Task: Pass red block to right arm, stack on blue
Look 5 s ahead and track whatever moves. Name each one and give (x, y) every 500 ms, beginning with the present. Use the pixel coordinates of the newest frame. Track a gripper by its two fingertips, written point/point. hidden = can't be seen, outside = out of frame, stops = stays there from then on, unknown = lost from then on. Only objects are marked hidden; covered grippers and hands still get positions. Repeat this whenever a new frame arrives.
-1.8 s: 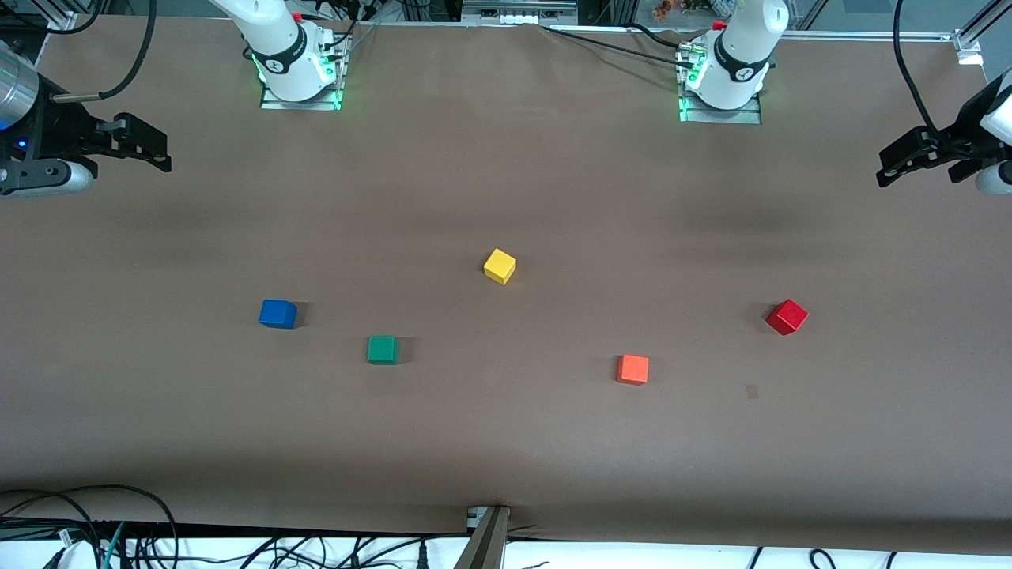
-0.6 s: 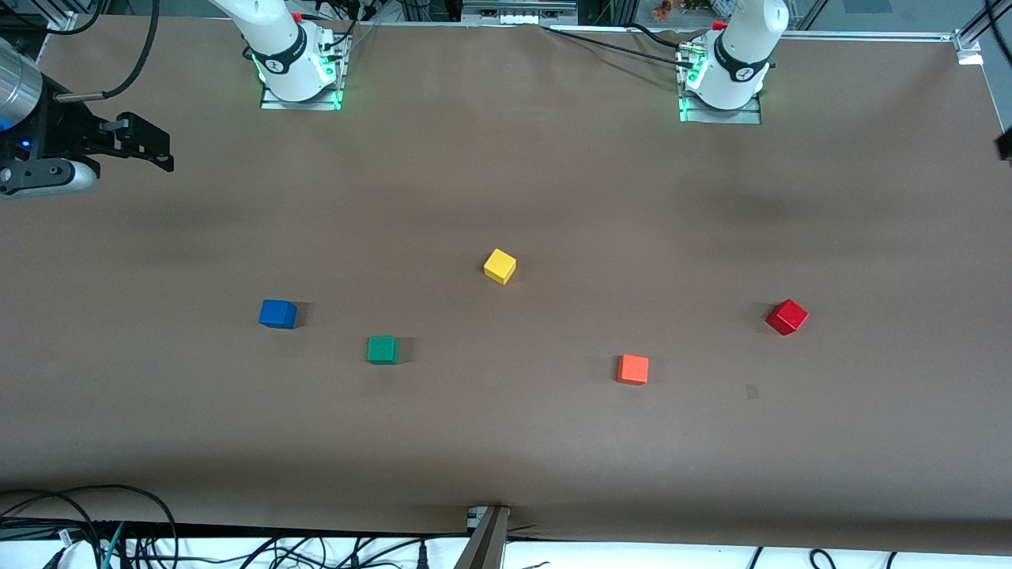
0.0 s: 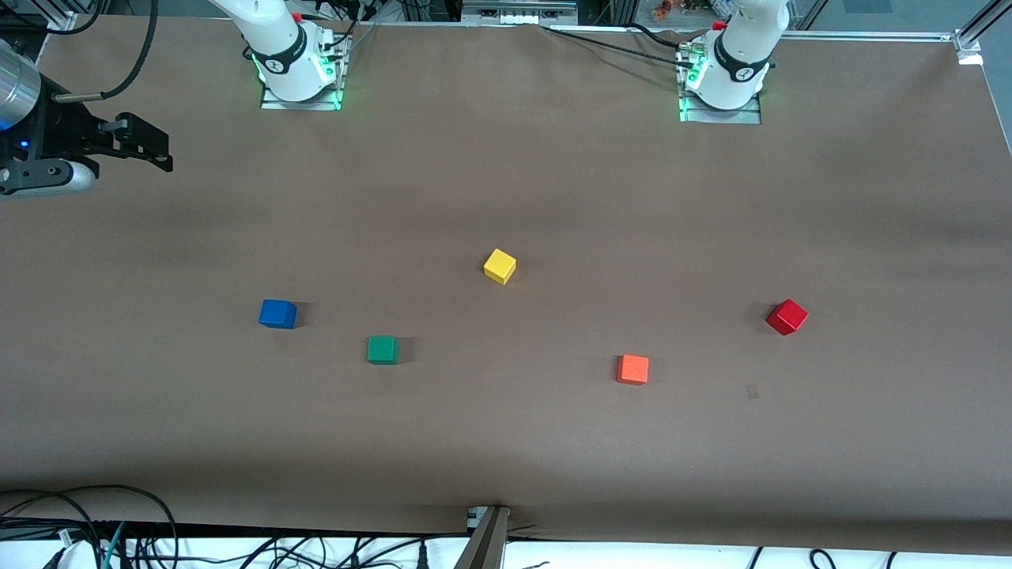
robot's left gripper: outside outside outside (1001, 289)/outside (880, 297)/(891, 339) (825, 297)/(830, 338) (791, 294)/(791, 334) (784, 294)/(783, 334) (776, 295)/(775, 335) (781, 294)/(780, 334) (788, 292)/(789, 332)
robot's right gripper: (100, 172)/(168, 166) (102, 173)/(169, 167) (103, 174)/(170, 167) (103, 174)/(170, 168) (104, 175)/(171, 168) (105, 176)/(172, 169) (105, 176)/(172, 169) (105, 176)/(172, 170) (105, 176)/(172, 170) (109, 178)/(175, 172) (154, 197)/(211, 188)

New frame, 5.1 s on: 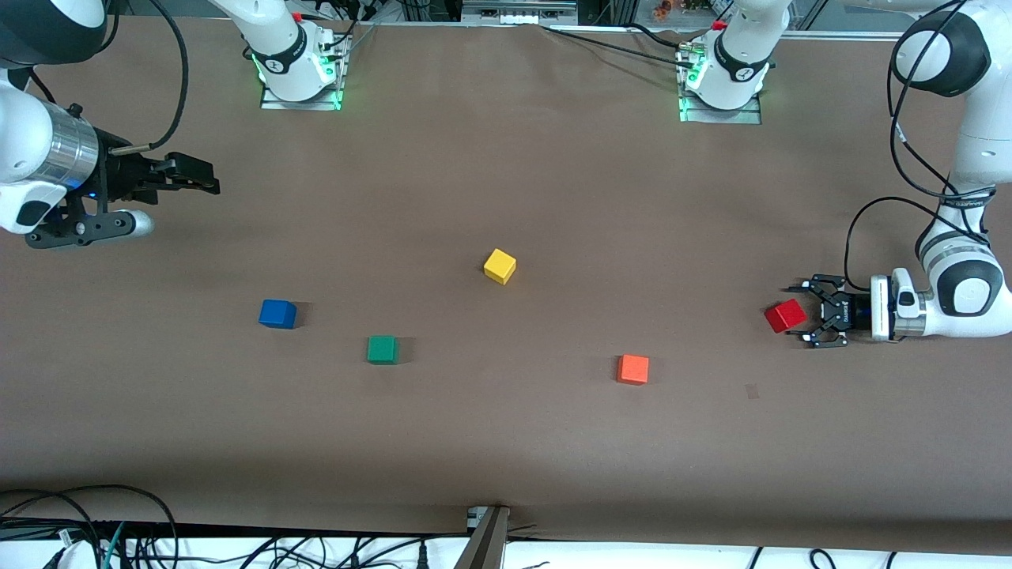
red block: (784, 316) (777, 310) (768, 311) (765, 312) (762, 313) (761, 313) (759, 316) (757, 318) (756, 318) (709, 313) (609, 318)
robot's left gripper: (789, 292)/(789, 332) (786, 306)/(787, 323) (784, 316)/(784, 319) (781, 301)/(782, 332) (767, 302)/(768, 343) (764, 303)/(764, 341) (763, 310)/(763, 333) (763, 310)/(763, 333) (764, 308)/(764, 332) (719, 303)/(714, 331) (619, 307)/(614, 338)
robot's right gripper: (158, 198)/(215, 188) (178, 198)/(231, 187) (198, 200)/(246, 188) (215, 211)/(253, 196) (231, 224)/(262, 211) (243, 229)/(270, 217) (264, 237)/(285, 225) (278, 243)/(296, 229) (287, 245)/(303, 231) (317, 255)/(331, 240) (387, 276)/(403, 260)

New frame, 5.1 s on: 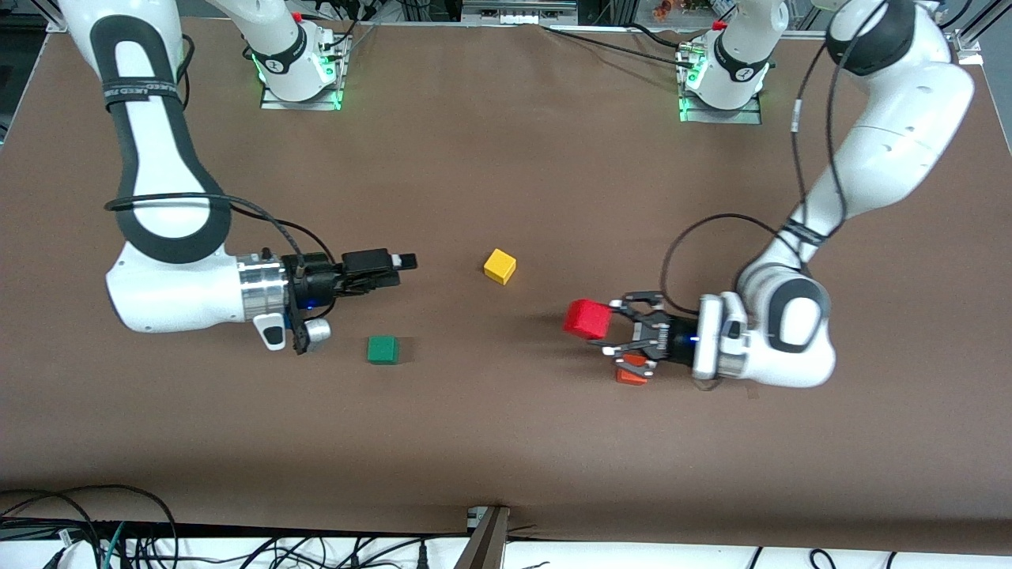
red block: (587, 319) (488, 318) (482, 319) (481, 319) (481, 319) (480, 319) (478, 316) (478, 316) (459, 317) (388, 319) (308, 312)
robot's left gripper: (589, 309)/(584, 340) (495, 303)/(493, 336) (491, 303)/(489, 337) (490, 303)/(488, 337) (490, 303)/(488, 337) (490, 303)/(488, 337) (486, 298)/(484, 332) (485, 299)/(484, 334) (541, 297)/(535, 356) (683, 283)/(670, 337) (816, 247)/(822, 304)
robot's right gripper: (400, 277)/(417, 261) (432, 287)/(452, 273) (433, 293)/(452, 284) (448, 299)/(467, 297) (459, 305)/(480, 308) (462, 310)/(483, 314) (474, 317)/(488, 319) (474, 318)/(487, 321) (467, 320)/(481, 322) (376, 328)/(401, 323) (281, 316)/(310, 311)

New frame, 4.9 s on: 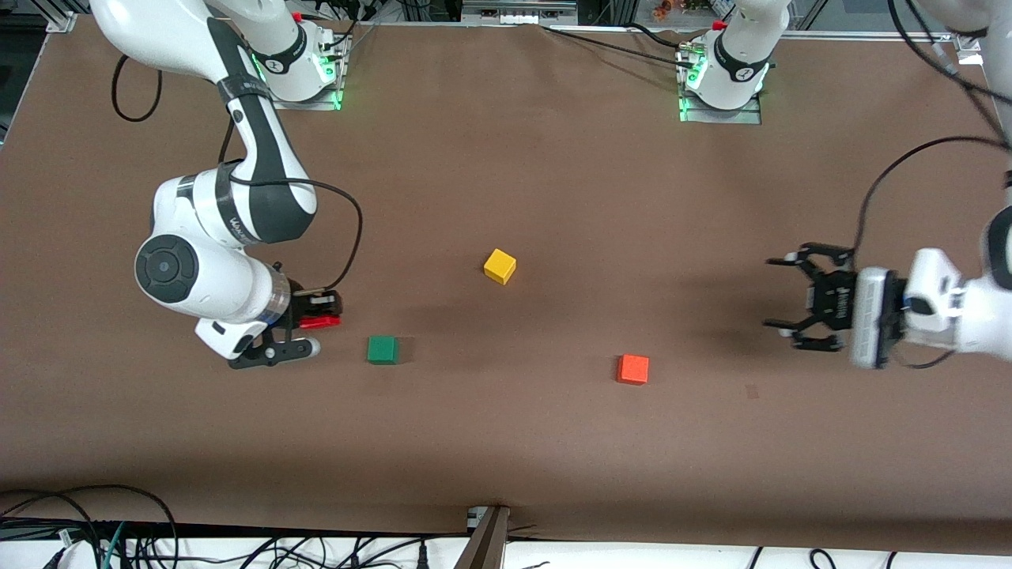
red block: (319, 313) (281, 311) (275, 313) (266, 311) stops
robot's left gripper: (773, 261)/(770, 317) (879, 185)/(912, 242) (892, 177)/(931, 233) (877, 147)/(933, 199) (872, 157)/(946, 184) (885, 176)/(956, 190) (866, 194)/(931, 199) (869, 197)/(932, 200) (880, 197)/(945, 201) (873, 195)/(937, 200) (871, 195)/(935, 201)
robot's right gripper: (305, 318)/(333, 313) (265, 313)/(293, 310) (261, 316)/(288, 315) (252, 314)/(279, 314) (255, 313)/(282, 313) (252, 314)/(279, 314) (252, 314)/(279, 314) (226, 318)/(273, 319) (195, 313)/(249, 311) (148, 255)/(210, 250) (123, 205)/(189, 195)

